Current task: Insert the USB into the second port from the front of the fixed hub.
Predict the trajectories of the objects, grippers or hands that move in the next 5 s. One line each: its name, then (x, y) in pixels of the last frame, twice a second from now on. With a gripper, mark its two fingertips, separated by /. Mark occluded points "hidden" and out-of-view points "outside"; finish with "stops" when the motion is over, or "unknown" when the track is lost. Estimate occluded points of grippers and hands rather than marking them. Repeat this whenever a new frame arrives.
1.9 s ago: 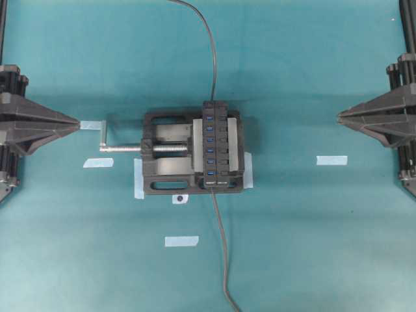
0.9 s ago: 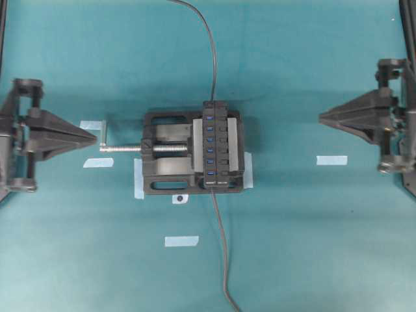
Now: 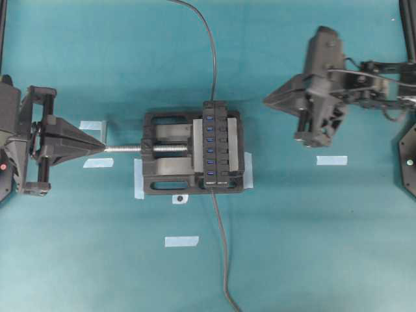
right gripper: (263, 99)/(263, 103) (241, 97)/(241, 99) (230, 96)/(230, 99) (222, 97)/(222, 100) (220, 88)/(220, 111) (213, 93)/(211, 117) (205, 103)/(205, 117) (205, 101)/(205, 112) (204, 99)/(204, 108) (204, 98)/(204, 103) (206, 102)/(206, 107)

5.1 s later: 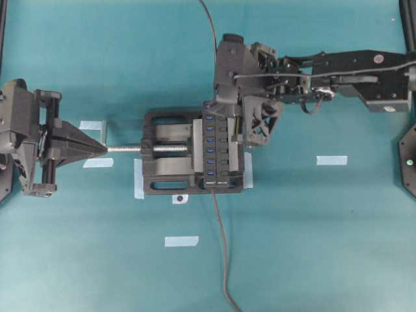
black USB plug with cable: (210, 107) (211, 126) (209, 143) (209, 157) stops
right gripper: (206, 105)/(206, 110) (207, 124)/(207, 129) (205, 141)/(205, 146) (205, 156)/(205, 161) stops

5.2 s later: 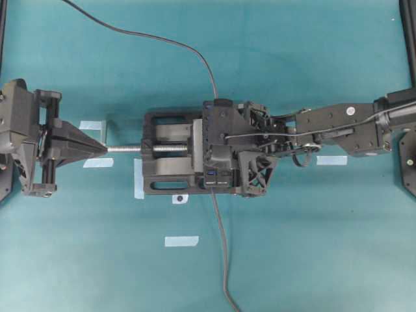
right gripper: (206, 156)/(206, 162) (206, 156)/(206, 166) (206, 156)/(207, 170) (212, 146)/(212, 174) (232, 141)/(232, 170) (253, 135)/(252, 166) (270, 130)/(269, 163) stops

